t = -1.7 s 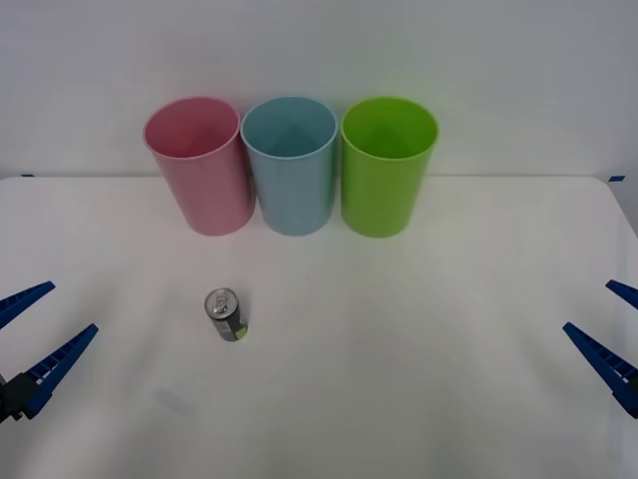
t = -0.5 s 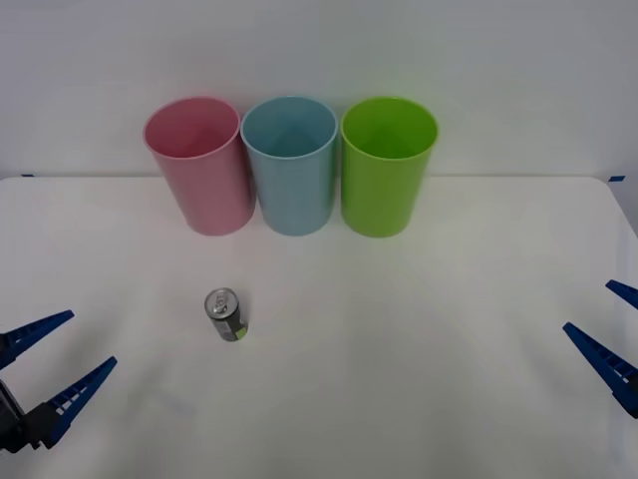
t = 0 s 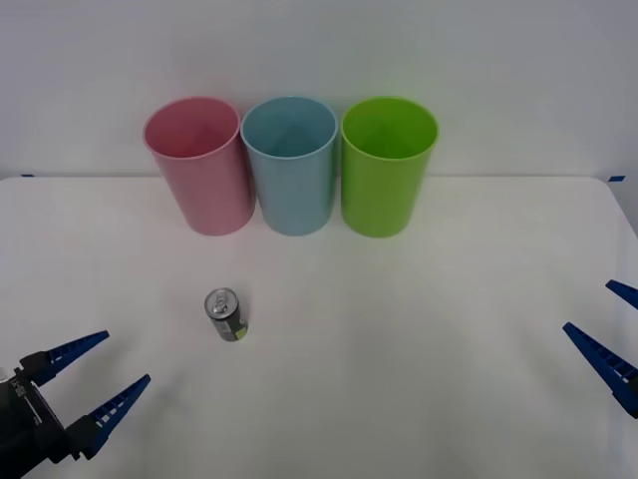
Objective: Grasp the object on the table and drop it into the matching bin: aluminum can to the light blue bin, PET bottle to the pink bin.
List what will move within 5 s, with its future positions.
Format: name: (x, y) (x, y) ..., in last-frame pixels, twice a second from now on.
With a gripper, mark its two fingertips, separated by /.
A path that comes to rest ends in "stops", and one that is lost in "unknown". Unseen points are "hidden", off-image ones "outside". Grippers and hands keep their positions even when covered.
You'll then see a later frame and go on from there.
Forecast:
black aluminum can: (226, 314) (226, 314) (226, 314) (226, 314) (226, 314) (226, 314) (226, 314) (226, 314) (226, 310) (217, 306) (192, 291)
robot's left gripper: (147, 377)/(108, 337) (176, 378)/(134, 339) (202, 369)/(161, 334) (220, 355)/(179, 321) (241, 343)/(198, 310) (256, 329)/(214, 297) (265, 323)/(224, 291) (263, 321)/(224, 291) (247, 308)/(238, 301) (241, 304)/(238, 302) (207, 286)/(204, 284)

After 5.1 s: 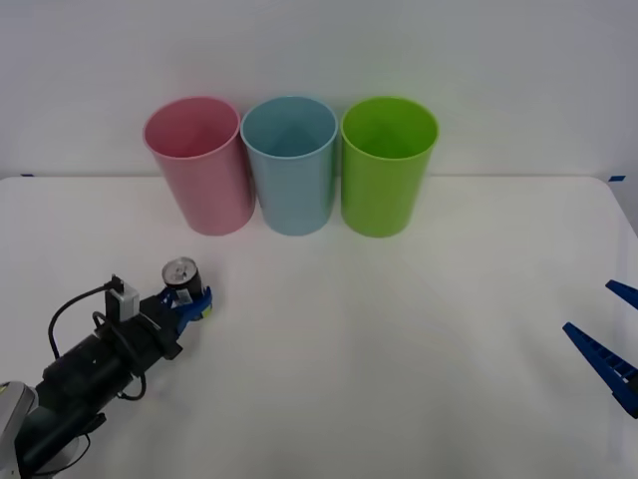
black aluminum can: (187, 288) (197, 252) (199, 201) (195, 147) (194, 97) (212, 69) (239, 51) (261, 39) (269, 36) hidden hidden
robot's left gripper: (206, 281)/(203, 279) (220, 242)/(217, 240) (226, 203)/(223, 201) (220, 145)/(216, 144) (214, 89)/(210, 88) (229, 65)/(225, 64) (256, 48)/(252, 47) (280, 36)/(275, 35) (288, 37)/(284, 36) (303, 43)/(272, 31) (316, 48)/(263, 29)

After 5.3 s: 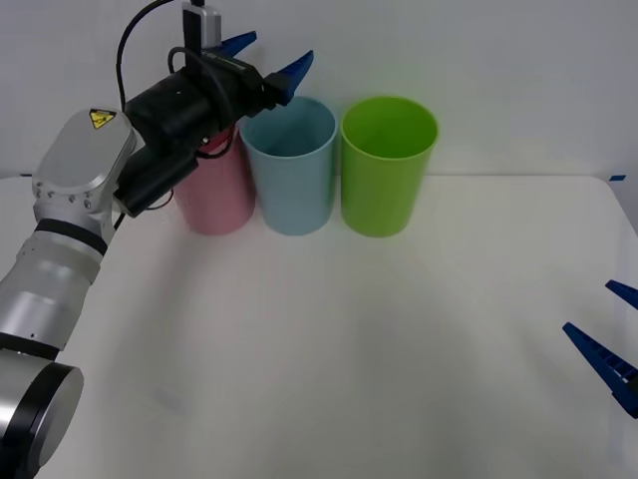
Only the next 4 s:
robot's left gripper: (310, 54)/(258, 36) (280, 69)/(230, 54) (241, 94)/(196, 79) (206, 126)/(163, 110) (178, 183)/(139, 157) (151, 239)/(117, 201) (125, 282)/(93, 235) (96, 319)/(64, 266) (89, 328)/(60, 274)

